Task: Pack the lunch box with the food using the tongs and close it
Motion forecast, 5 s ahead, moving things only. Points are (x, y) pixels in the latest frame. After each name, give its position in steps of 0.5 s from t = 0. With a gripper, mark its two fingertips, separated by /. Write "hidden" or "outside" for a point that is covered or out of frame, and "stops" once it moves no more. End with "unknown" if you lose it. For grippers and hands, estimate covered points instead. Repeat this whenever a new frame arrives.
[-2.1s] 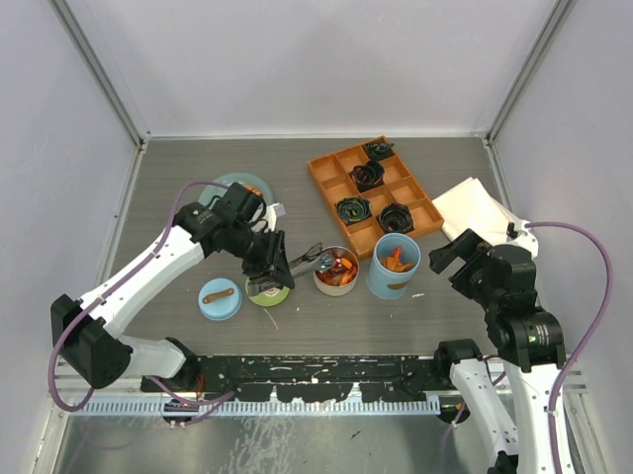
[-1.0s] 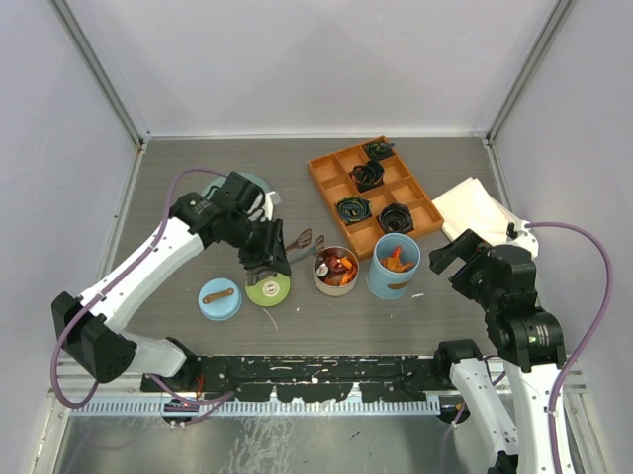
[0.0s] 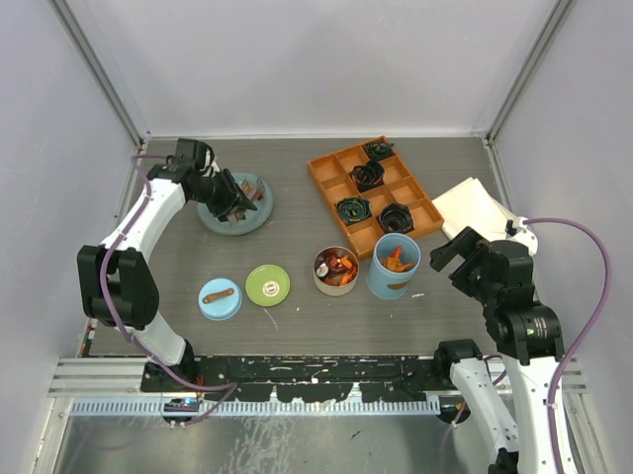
metal tongs: (245, 202) (245, 202) (244, 205) (244, 207) (246, 216) (274, 239) (301, 270) (306, 270) (305, 266) (270, 229) (234, 202)
reddish-brown meat piece: (254, 193) (254, 193) (251, 193) (249, 195) (253, 202) (291, 222) (324, 253) (330, 257) stops
robot's left gripper: (246, 216)/(253, 209) (248, 217)/(255, 210) (250, 219)/(257, 212) (252, 220)/(256, 215) (248, 228)/(252, 224) (279, 262)/(284, 260) (297, 287)/(302, 286) (300, 289)/(308, 288) (300, 282)/(309, 281) (264, 243)/(272, 240) (230, 220)/(238, 216)

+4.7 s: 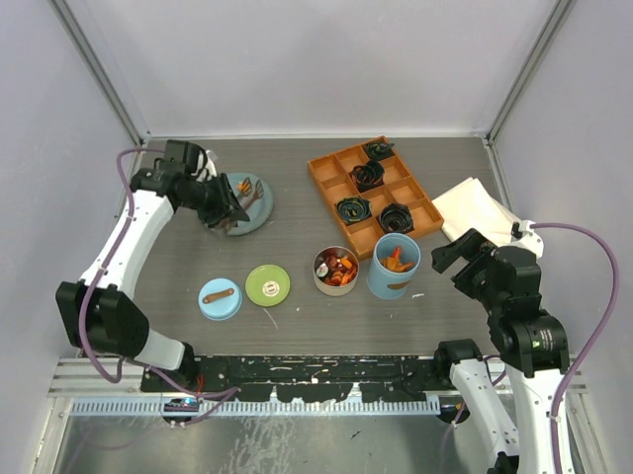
metal tongs: (241, 205) (227, 199) (226, 199) (227, 199) (228, 199) (228, 199) (234, 198) (279, 222) (299, 254) (306, 266) (278, 240)
orange food piece: (243, 187) (243, 187) (243, 187) (240, 187) (239, 188) (241, 187) (252, 183) (305, 206) (321, 240) (334, 258) (340, 263)
robot's left gripper: (240, 224)/(248, 219) (227, 217)/(235, 213) (227, 214)/(235, 209) (229, 214)/(237, 209) (230, 214)/(236, 210) (229, 214)/(235, 210) (226, 215)/(232, 211) (269, 238)/(276, 237) (294, 279)/(301, 279) (295, 280)/(304, 280) (287, 268)/(296, 268)

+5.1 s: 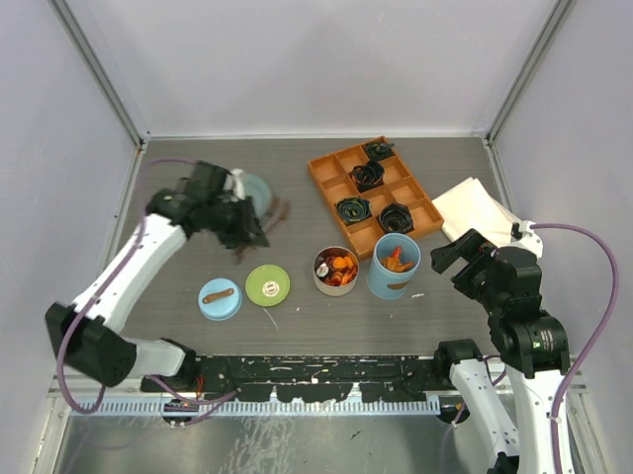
metal tongs: (263, 227) (186, 232) (174, 249) (168, 259) (165, 268) stops
blue lid with brown strap: (220, 298) (220, 298) (220, 298) (220, 298) (220, 298) (220, 298) (220, 298) (220, 298) (220, 298) (222, 297) (223, 283)
robot's left gripper: (258, 246)/(266, 244) (188, 246)/(194, 240) (182, 260)/(189, 253) (171, 274)/(183, 265) (164, 285)/(183, 273) (159, 285)/(182, 268) (194, 297)/(213, 284) (204, 300)/(222, 291) (207, 301)/(222, 293) (211, 298)/(217, 295) (214, 282)/(214, 282)
robot's right gripper: (435, 249)/(465, 272) (435, 250)/(466, 271) (433, 248)/(466, 267) (427, 243)/(461, 259) (426, 243)/(461, 258) stops

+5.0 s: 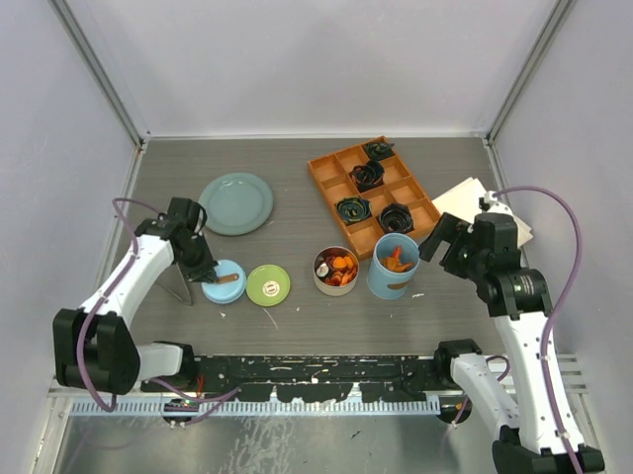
blue lid with brown strap: (224, 281) (237, 239) (299, 232) (350, 236) (370, 248) (380, 253) (387, 254) stops
robot's left gripper: (214, 279)/(214, 279) (225, 238)/(225, 238) (288, 227)/(288, 227) (343, 224)/(343, 224) (362, 245)/(362, 245) (374, 247)/(374, 247) (380, 248)/(380, 248) (382, 249)/(383, 249) (383, 248)/(387, 248) (367, 242)/(389, 243) (344, 258)/(364, 258)
robot's right gripper: (422, 245)/(456, 261) (407, 239)/(438, 254) (387, 230)/(413, 244) (412, 224)/(441, 241) (430, 221)/(460, 241) (397, 235)/(418, 247) (397, 251)/(419, 263) stops

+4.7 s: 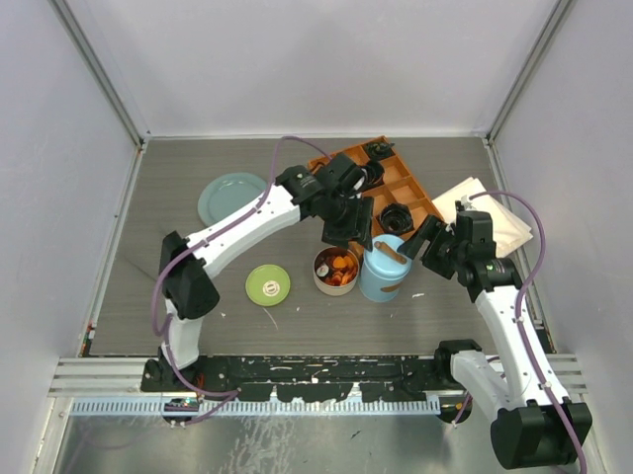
robot's left gripper: (350, 248)/(371, 248) (345, 258)/(365, 257) (358, 252)/(374, 249) (363, 255)/(371, 253) (365, 258)/(369, 258) (366, 257)/(373, 257) (366, 260)/(375, 260) (368, 261)/(375, 261) (366, 260)/(376, 260) (367, 263)/(380, 263) (351, 260)/(373, 262)
robot's right gripper: (400, 249)/(423, 262) (400, 249)/(423, 262) (400, 249)/(423, 262) (399, 246)/(423, 259) (399, 248)/(422, 261) (401, 251)/(412, 261) (404, 256)/(413, 270) (403, 256)/(409, 267) (402, 252)/(409, 263) (404, 249)/(412, 258) (422, 217)/(444, 230)

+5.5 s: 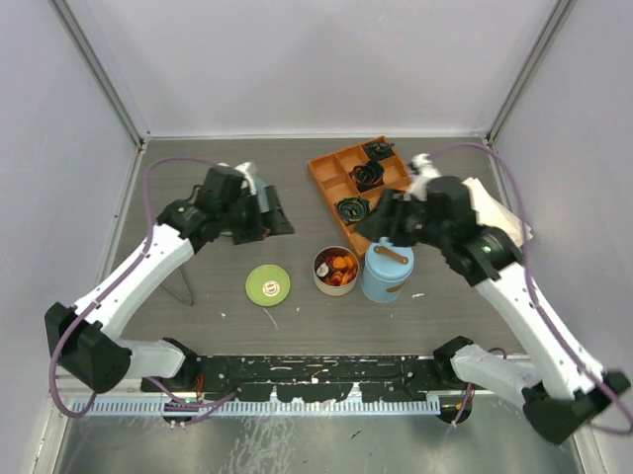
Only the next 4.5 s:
blue lid with brown strap: (389, 258) (390, 258) (414, 256) (421, 255) stops
tall blue container: (386, 271) (387, 271) (411, 268) (419, 267) stops
green round lid: (267, 285) (267, 285) (267, 285) (270, 285) (271, 284) (265, 278) (263, 269) (283, 271) (301, 272) (306, 271)
round metal food tin: (335, 271) (335, 271) (335, 271) (335, 271) (330, 272) (313, 276) (306, 277) (306, 277) stops
sushi roll piece: (321, 270) (321, 270) (321, 270) (321, 270) (316, 271) (299, 274) (292, 276) hidden hidden hidden
reddish-brown meat piece: (331, 262) (331, 262) (331, 262) (331, 262) (326, 263) (309, 266) (302, 269) hidden hidden hidden
orange food piece: (339, 263) (339, 263) (339, 263) (339, 263) (334, 264) (317, 268) (311, 271) hidden hidden hidden
robot's left gripper: (265, 237)/(292, 230) (233, 278)/(259, 268) (238, 292)/(254, 286) (249, 292)/(253, 291) (249, 284)/(249, 284) (241, 280)/(241, 280) (235, 266)/(235, 266) (263, 267)/(263, 267) (278, 273)/(278, 273) (283, 268)/(283, 268)
robot's right gripper: (354, 227)/(376, 230) (327, 252)/(355, 251) (364, 251)/(392, 254) (359, 250)/(385, 256) (335, 256)/(361, 263) (307, 270)/(331, 274) (313, 257)/(338, 263) (317, 253)/(343, 259) (314, 264)/(339, 271) (314, 266)/(338, 274)

